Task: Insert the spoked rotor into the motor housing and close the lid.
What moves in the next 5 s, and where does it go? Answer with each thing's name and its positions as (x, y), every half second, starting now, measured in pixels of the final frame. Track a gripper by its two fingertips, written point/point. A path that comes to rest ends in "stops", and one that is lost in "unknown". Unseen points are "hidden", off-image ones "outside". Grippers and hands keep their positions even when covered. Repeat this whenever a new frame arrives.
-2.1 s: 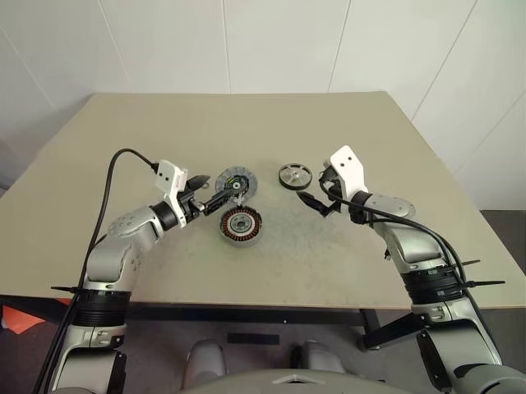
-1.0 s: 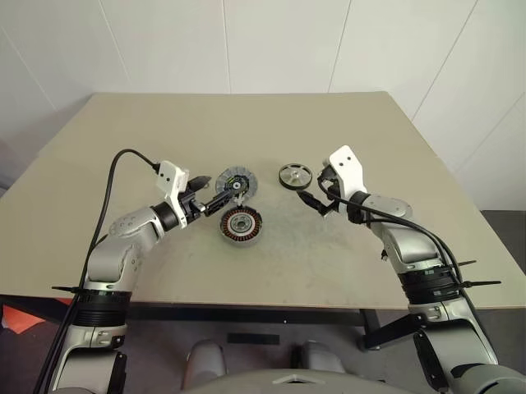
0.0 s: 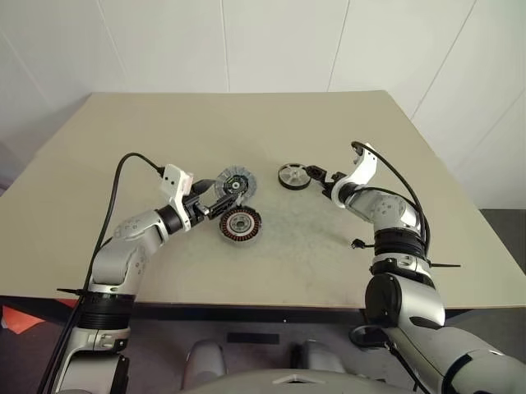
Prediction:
spoked rotor: (295, 176) (294, 176) (292, 176) (283, 172) (271, 170) (262, 182) (264, 185) (264, 185) (263, 185) (261, 185) (257, 184)
left gripper: (215, 181)/(239, 194) (214, 182)/(238, 194) (213, 183)/(238, 195) (212, 183)/(237, 196) (212, 182)/(236, 196) (211, 182)/(235, 196) (212, 182)/(236, 197) (214, 183)/(238, 200) (210, 186)/(233, 203) (186, 192)/(208, 208) (191, 195)/(214, 210)
right gripper: (302, 167)/(311, 178) (299, 170)/(306, 178) (297, 172)/(301, 178) (291, 171)/(295, 176) (283, 172)/(286, 176) (272, 181)/(275, 186) (272, 184)/(276, 190) (282, 214)/(281, 203) (281, 239)/(278, 214) (250, 242)/(249, 213) (252, 248)/(247, 216)

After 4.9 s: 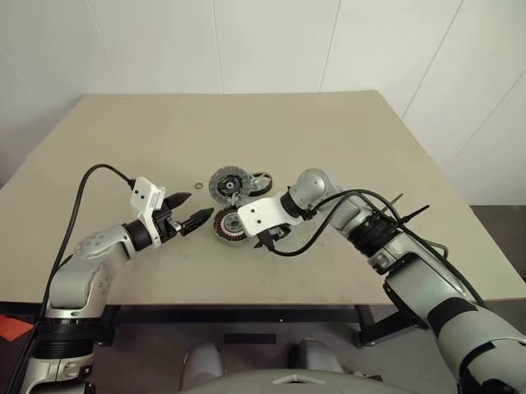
motor housing with copper coils: (234, 226) (233, 226) (234, 226) (233, 226) (234, 224) (253, 221) (275, 219) (297, 213) stops
round gray motor lid: (230, 185) (229, 185) (229, 185) (228, 185) (231, 182) (256, 184) (278, 181) (303, 174) (299, 175) (289, 176) (290, 176)
left gripper: (192, 194)/(214, 209) (190, 201)/(213, 216) (180, 199)/(204, 214) (180, 199)/(204, 213) (179, 199)/(204, 213) (183, 197)/(207, 211) (187, 196)/(211, 211) (194, 195)/(217, 210) (193, 195)/(216, 210) (192, 195)/(214, 210) (190, 195)/(212, 209)
right gripper: (253, 247)/(249, 215) (245, 250)/(237, 218) (256, 251)/(241, 222) (254, 245)/(238, 222) (248, 240)/(239, 226) (267, 237)/(258, 224) (290, 234)/(281, 221) (311, 229)/(302, 216) (312, 234)/(303, 215) (293, 231)/(290, 204) (255, 206)/(268, 181)

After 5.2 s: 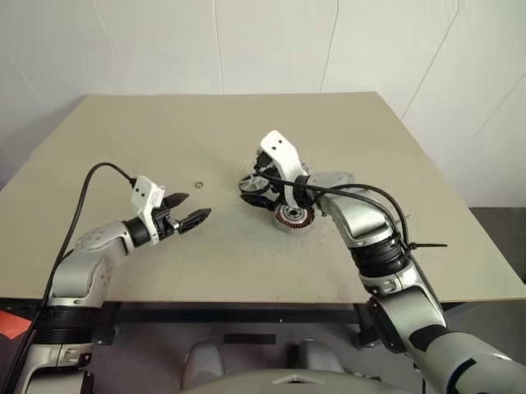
small metal washer: (199, 185) (199, 185) (201, 184) (202, 184) (204, 184) (205, 184) (205, 184) (205, 184) (209, 183) (238, 180) (292, 198)
left gripper: (189, 195)/(211, 209) (188, 195)/(210, 211) (189, 180)/(215, 191) (189, 177)/(215, 182) (190, 181)/(218, 186) (194, 182)/(215, 187) (200, 182)/(210, 185) (202, 182)/(206, 185) (207, 181)/(211, 184) (237, 179)/(239, 181) (291, 196)/(293, 199)
right gripper: (240, 195)/(260, 172) (223, 191)/(243, 178) (232, 175)/(254, 154) (258, 155)/(283, 133) (267, 152)/(293, 133) (270, 151)/(297, 133) (273, 149)/(299, 133) (280, 162)/(305, 144) (307, 213)/(327, 188) (322, 215)/(341, 192) (319, 219)/(338, 196)

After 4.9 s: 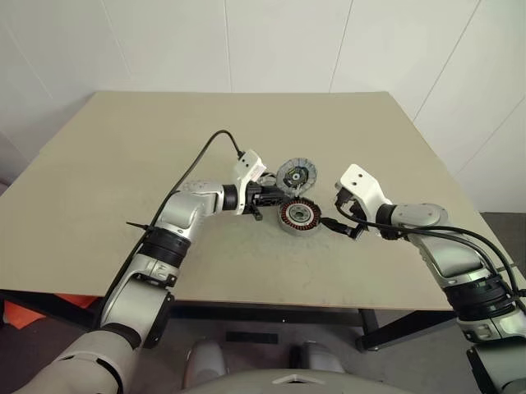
small metal washer: (288, 196) (308, 205) (305, 211) (302, 214) stops
left gripper: (287, 194)/(289, 198) (308, 203)/(309, 206) (305, 209)/(306, 212) (303, 212)/(304, 216) (303, 212)/(305, 216) (302, 211)/(305, 217) (277, 198)/(282, 204) (251, 184)/(259, 192) (244, 182)/(254, 191) stops
right gripper: (319, 219)/(338, 196) (320, 218)/(339, 195) (321, 218)/(339, 195) (321, 217)/(339, 195) (321, 217)/(339, 195) (321, 217)/(339, 195) (311, 215)/(321, 201) (300, 214)/(304, 208) (301, 216)/(302, 207) (306, 221)/(304, 204) (308, 224)/(304, 204)

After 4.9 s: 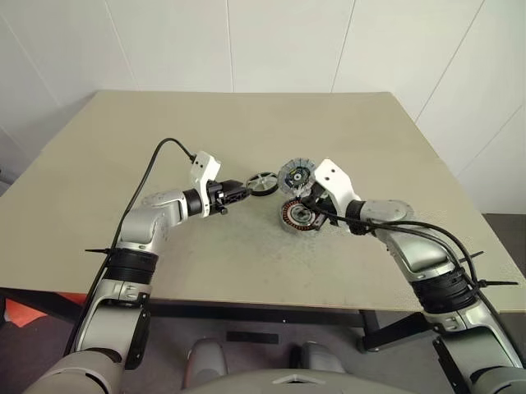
spoked rotor: (262, 184) (262, 184) (261, 184) (261, 184) (261, 184) (261, 184) (261, 184) (261, 184) (261, 183) (258, 175) (240, 147)
left gripper: (243, 183)/(252, 191) (242, 184)/(250, 192) (241, 184)/(249, 192) (240, 184)/(249, 192) (240, 183)/(248, 191) (233, 183)/(243, 190) (223, 186)/(233, 193) stops
right gripper: (308, 224)/(304, 204) (308, 223)/(304, 204) (299, 215)/(300, 208) (298, 210)/(298, 203) (299, 205)/(297, 191) (287, 197)/(283, 181) (259, 198)/(259, 181) (260, 199)/(265, 178) (263, 195)/(267, 179) (262, 184)/(265, 175) (247, 155)/(250, 149)

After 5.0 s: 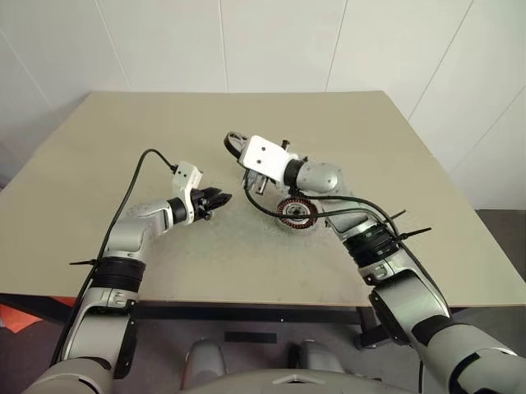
spoked rotor: (240, 147) (311, 120) (305, 165) (303, 186) (302, 198) (302, 200) (297, 207) (296, 209) stops
right gripper: (247, 155)/(250, 149) (315, 129)/(318, 123) (315, 176)/(317, 170) (311, 195)/(313, 189) (308, 206)/(311, 200) (308, 208)/(311, 200) (305, 217)/(312, 198) (303, 217)/(311, 200) (302, 217)/(310, 202) (303, 217)/(311, 203) (306, 219)/(313, 204)

